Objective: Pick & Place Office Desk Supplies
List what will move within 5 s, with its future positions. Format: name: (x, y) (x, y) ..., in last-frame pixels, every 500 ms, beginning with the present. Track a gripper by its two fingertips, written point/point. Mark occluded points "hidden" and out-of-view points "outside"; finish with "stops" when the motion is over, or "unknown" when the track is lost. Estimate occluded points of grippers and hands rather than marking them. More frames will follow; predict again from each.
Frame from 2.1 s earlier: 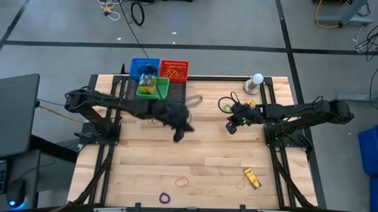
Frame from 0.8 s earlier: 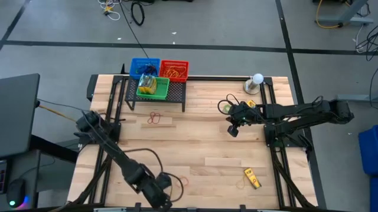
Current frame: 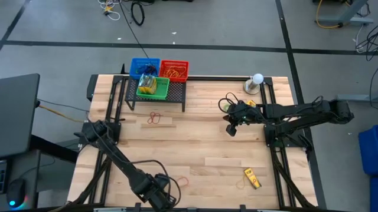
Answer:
robot's left gripper: (159, 198)/(163, 201) (159, 196)/(164, 199) (160, 191)/(161, 191) (175, 156)/(175, 156) (173, 105)/(173, 105) (151, 53)/(151, 53) (138, 58)/(138, 58) (137, 68)/(138, 68) (135, 64)/(139, 64) (148, 59)/(148, 59) (178, 89)/(178, 89)
robot's right gripper: (223, 118)/(223, 118) (223, 118)/(223, 118) (223, 117)/(223, 117) (223, 117)/(223, 117) (223, 117)/(223, 117) (220, 115)/(220, 115) (220, 110)/(221, 110) (220, 110)/(221, 110) (221, 110)/(221, 110) (220, 113)/(220, 113) (221, 118)/(221, 117)

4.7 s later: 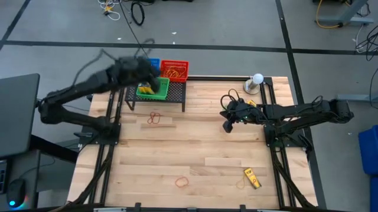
robot's left gripper: (162, 70)/(162, 70) (185, 104)/(185, 104) (185, 121)/(185, 121) (185, 121)/(185, 122) (185, 121)/(185, 121) (185, 122)/(185, 122) (185, 120)/(185, 120) (185, 119)/(186, 122) (185, 119)/(186, 122) (188, 117)/(189, 121) (196, 124)/(197, 131)
robot's right gripper: (220, 113)/(220, 113) (224, 122)/(224, 121) (238, 148)/(238, 147) (243, 176)/(243, 172) (245, 179)/(243, 175) (245, 178)/(243, 176) (243, 179)/(243, 178) (235, 169)/(235, 169) (222, 153)/(222, 153) (208, 135)/(208, 135) (201, 127)/(201, 127)

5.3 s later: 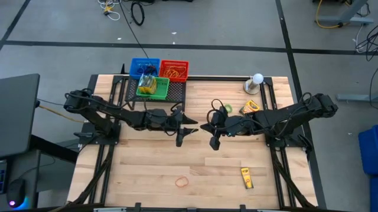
yellow rubber band: (204, 130) (204, 131) (204, 131) (204, 131) (204, 131) (203, 131) (201, 132) (200, 132) (199, 129) (195, 122) (183, 102)
robot's left gripper: (198, 123)/(199, 129) (195, 120)/(196, 127) (194, 120)/(194, 127) (193, 121)/(193, 127) (193, 120)/(193, 127) (193, 120)/(192, 127) (192, 116)/(192, 123) (191, 117)/(190, 124) (192, 116)/(192, 123) (192, 118)/(192, 120) (181, 93)/(181, 93)

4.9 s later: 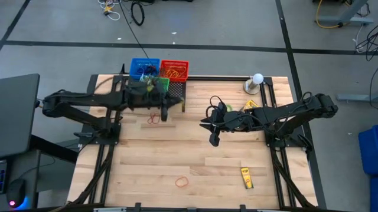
yellow rubber band: (184, 105) (181, 91) (178, 77) (174, 72) (173, 73) (174, 73) (175, 73) (174, 73) hidden hidden (173, 72)
robot's left gripper: (183, 100)/(183, 100) (170, 57)/(170, 57) (173, 60)/(173, 60) (169, 64)/(172, 65) (174, 62)/(177, 64) (174, 80)/(174, 80) (170, 81)/(170, 81) (170, 76)/(170, 77) (172, 70)/(172, 70) (177, 70)/(179, 71) (176, 68)/(179, 70)
robot's right gripper: (200, 125)/(201, 121) (200, 120)/(200, 120) (201, 119)/(201, 118) (200, 115)/(201, 115) (204, 116)/(204, 116) (208, 119)/(208, 119) stops

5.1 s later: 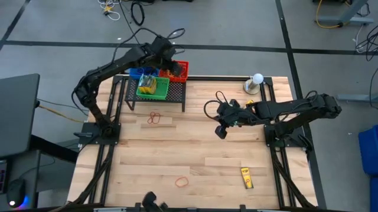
robot's left gripper: (177, 67)/(179, 69) (201, 78)/(201, 78) (209, 112)/(209, 112) (198, 125)/(198, 125) (167, 132)/(167, 132) (152, 127)/(154, 127) (147, 120)/(152, 121) (154, 125)/(154, 125) (170, 119)/(170, 119) (171, 67)/(171, 67) (172, 67)/(173, 67)
robot's right gripper: (213, 119)/(213, 118) (226, 121)/(226, 121) (229, 122)/(229, 121) (229, 119)/(229, 119) (226, 114)/(226, 114) (223, 113)/(223, 113) (220, 113)/(220, 113) stops

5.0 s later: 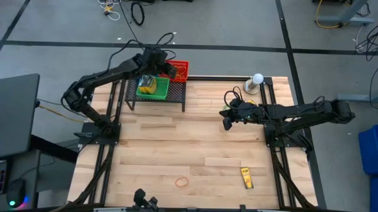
yellow and green crayon box: (249, 110) hidden hidden (249, 110) (249, 110) (249, 110) (247, 110) (239, 114) (231, 116) (229, 116) (227, 116)
robot's left gripper: (172, 67)/(173, 67) (170, 60)/(174, 63) (182, 77)/(183, 77) (191, 101)/(191, 101) (178, 100)/(178, 100) (176, 101)/(176, 101) (175, 100)/(175, 100) (175, 101)/(175, 101) (175, 101)/(176, 101) (175, 101)/(176, 101) (174, 98)/(174, 98)
robot's right gripper: (219, 113)/(220, 112) (219, 114)/(219, 113) (228, 110)/(228, 110) (252, 101)/(252, 101) (257, 102)/(260, 101) (258, 103)/(261, 103) (260, 105)/(260, 105) (246, 112)/(246, 112) (238, 115)/(241, 115) (235, 115)/(236, 116) (234, 113)/(234, 113)

